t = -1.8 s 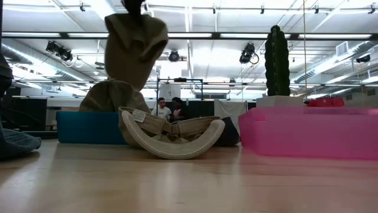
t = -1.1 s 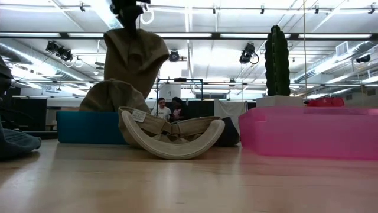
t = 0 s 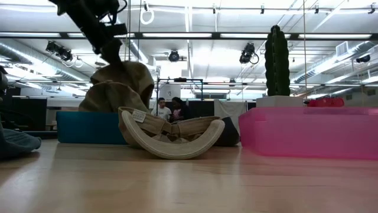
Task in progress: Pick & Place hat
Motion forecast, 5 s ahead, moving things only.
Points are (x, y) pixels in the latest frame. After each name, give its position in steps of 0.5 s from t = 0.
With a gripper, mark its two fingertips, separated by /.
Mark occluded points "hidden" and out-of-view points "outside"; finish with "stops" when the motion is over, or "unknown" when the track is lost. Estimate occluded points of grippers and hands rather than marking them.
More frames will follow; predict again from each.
tan baseball cap: (125, 88) (122, 90) (113, 101) (112, 102) (110, 104) (109, 105) (110, 103) (115, 99) (112, 103) (109, 107) (109, 107)
tan baseball cap: (113, 106) (113, 108) (109, 115) (108, 117) (107, 120) stops
robot's left gripper: (124, 70)/(124, 70) (120, 74)/(120, 74) (106, 90)/(106, 90) (116, 88)/(116, 88) (112, 91)/(112, 91) (104, 93)/(104, 93) (104, 91)/(104, 91) (116, 87)/(116, 87) (109, 92)/(109, 93) (121, 59)/(122, 57) (125, 27)/(126, 19)

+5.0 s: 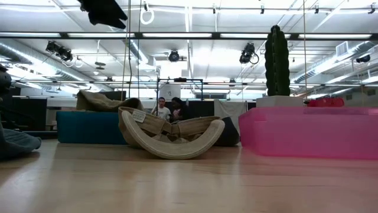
tan baseball cap with white label: (171, 134) (171, 134) (171, 134) (171, 134) (171, 134) (170, 134) (170, 134) (169, 134) (169, 134) (169, 132) (175, 58)
robot's left gripper: (125, 27)/(126, 19) (131, 28)/(129, 19) (132, 29)/(130, 22) (132, 29)/(130, 22) (132, 29)/(130, 22) (132, 29)/(130, 22) (132, 29)/(130, 22) (132, 29)/(130, 22) (132, 29)/(130, 22) (132, 29)/(130, 23) (139, 19)/(140, 11)
robot's right gripper: outside (204, 13)/(215, 28) (194, 54)/(222, 73) (185, 86)/(216, 100) (189, 103)/(220, 114) (190, 114)/(219, 122) (193, 115)/(216, 121) (190, 116)/(218, 123) (189, 129)/(213, 134) (197, 119)/(198, 120) (201, 48)/(201, 48)

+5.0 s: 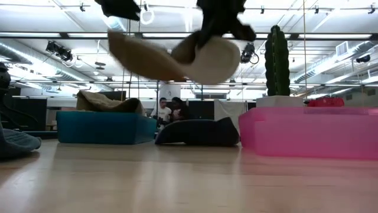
tan baseball cap with white label: (175, 58) (175, 30) (178, 13) (180, 5) (180, 0) hidden hidden hidden (164, 0) (164, 0) (149, 13)
robot's left gripper: (139, 19)/(140, 11) (151, 2)/outside (159, 1)/outside outside outside outside outside outside outside outside outside
robot's right gripper: (201, 48)/(201, 48) (199, 12)/(199, 12) (196, 6)/(197, 7) outside outside outside outside outside outside outside outside

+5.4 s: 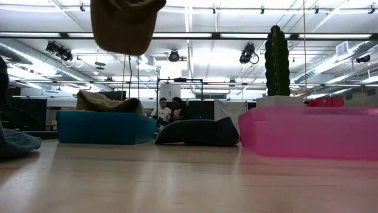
tan baseball cap with white label: (126, 13) (97, 34) (116, 39) (126, 50) (128, 66) (127, 77) (128, 83) (126, 89) (124, 94) (127, 92) (124, 94)
robot's left gripper: outside (110, 9)/(110, 9) (134, 12)/(134, 12) (140, 27)/(140, 27) (142, 47)/(142, 47) (143, 54)/(143, 54) (143, 66)/(143, 66) (136, 78)/(136, 78) (135, 75)/(135, 75) (133, 83)/(133, 83) (131, 80)/(131, 80)

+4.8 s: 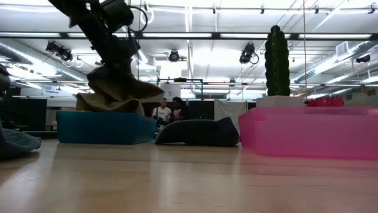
tan baseball cap: (109, 108) (108, 109) (108, 110) (108, 110) (107, 112) (105, 114) stops
tan baseball cap with white label: (125, 93) (121, 96) (119, 99) (118, 102) (115, 105) (113, 106) (112, 108) (114, 105) (114, 99) (114, 100) (114, 103)
robot's left gripper: (133, 84)/(133, 84) (122, 84)/(121, 84) (117, 88)/(117, 88) (116, 90)/(108, 94) (114, 106)/(109, 108) (115, 111)/(112, 112) (114, 120)/(111, 121) (118, 107)/(114, 108) (109, 87)/(106, 87) (119, 79)/(113, 78) (108, 69)/(107, 75)

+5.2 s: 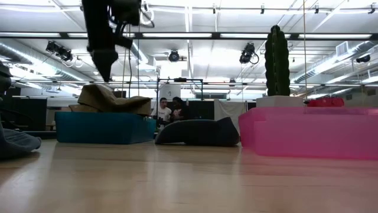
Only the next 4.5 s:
robot's left gripper: (105, 76)/(107, 81) (91, 109)/(96, 109) (88, 107)/(91, 108) (105, 73)/(111, 73) (129, 20)/(126, 16) outside (63, 6)/outside (50, 33)/(57, 25) (29, 53)/(38, 52) outside
robot's right gripper: outside outside outside outside outside/(217, 5) (211, 3)/(214, 11) (210, 2)/(213, 10) outside/(212, 8) outside/(211, 5) outside/(211, 1)

